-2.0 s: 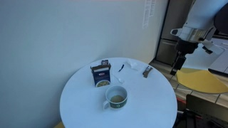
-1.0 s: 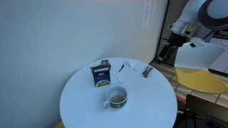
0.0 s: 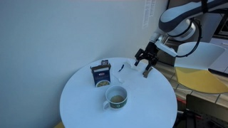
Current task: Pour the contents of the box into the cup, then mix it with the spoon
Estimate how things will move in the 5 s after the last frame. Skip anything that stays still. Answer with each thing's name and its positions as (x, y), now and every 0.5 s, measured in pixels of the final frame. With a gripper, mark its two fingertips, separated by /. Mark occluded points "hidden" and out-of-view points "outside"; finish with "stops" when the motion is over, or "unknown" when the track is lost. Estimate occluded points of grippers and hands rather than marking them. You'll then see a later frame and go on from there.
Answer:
gripper: (146, 70)/(136, 66) (139, 75)/(129, 67) (131, 79)/(122, 69) (128, 80)/(120, 69) (126, 78)/(119, 69) (119, 76)/(117, 68) (116, 79)/(114, 72) (112, 80)/(111, 73) (110, 83)/(108, 76) (109, 84)/(108, 77) (108, 83)/(107, 79)

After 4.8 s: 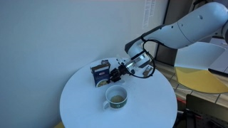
blue pasta box: (101, 75) (102, 73) (104, 72) (112, 72) (123, 70) (126, 68) (126, 67) (126, 68) (126, 69) (126, 70) (126, 72)
gripper: (108, 83)/(107, 79) (108, 82)/(107, 79) (110, 80)/(108, 76) (118, 79)/(114, 76) (129, 75)/(124, 73) (130, 74)/(125, 71) (134, 66)/(129, 63) (134, 64)/(129, 62) (131, 65)/(125, 63) (130, 66)/(124, 64) (130, 66)/(124, 65)

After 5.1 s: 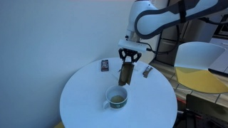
blue pasta box: (126, 73) (126, 72) (125, 72) (125, 72) (124, 73) (124, 73) (122, 73) (121, 71) (119, 71) (117, 72) (117, 72)
gripper: (130, 66)/(124, 64) (128, 63)/(122, 62) (126, 61)/(120, 61) (125, 62)/(119, 61) (125, 61)/(118, 62) (124, 61)/(118, 61) (123, 61)/(117, 61) (123, 58)/(116, 58) (120, 57)/(114, 58) (118, 57)/(111, 58) (118, 58)/(111, 58)

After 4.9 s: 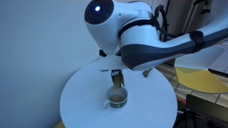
blue pasta box: (116, 72) (117, 73) (118, 73) (120, 72) (121, 68) (116, 68) (112, 68) (108, 67) (107, 68) (104, 68) (100, 69)
gripper: (118, 57)/(111, 58) (120, 59)/(113, 60) (121, 60)/(115, 60) (123, 61)/(117, 61) (126, 58)/(119, 57) (123, 60)/(117, 58) (120, 64)/(114, 61) (117, 66)/(112, 62) (116, 68)/(112, 64) (114, 70)/(110, 67) (109, 70)/(106, 66)

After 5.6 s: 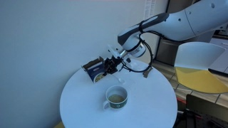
blue pasta box: (95, 70) (95, 73) (96, 75) stops
gripper: (104, 76)/(102, 72) (104, 79)/(102, 75) (104, 80)/(102, 76) (106, 79)/(101, 71) (120, 71)/(113, 65) (137, 63)/(126, 59) (138, 63)/(128, 60) (136, 65)/(129, 60) (130, 66)/(126, 60) (126, 70)/(125, 64) (121, 74)/(123, 69)

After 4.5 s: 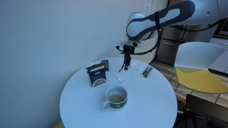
white plastic spoon: (119, 79) (119, 79) (119, 79) (119, 79) (119, 79) (120, 78) (121, 73) (126, 64) (126, 64) (125, 66) (124, 67)
gripper: (126, 70)/(125, 64) (121, 74)/(123, 69) (116, 76)/(120, 70) (114, 79)/(118, 73) (115, 78)/(116, 75) (115, 77)/(116, 76) (115, 74)/(116, 73) (121, 62)/(121, 61) (123, 62)/(123, 61) (119, 64)/(118, 63) (118, 66)/(117, 65)

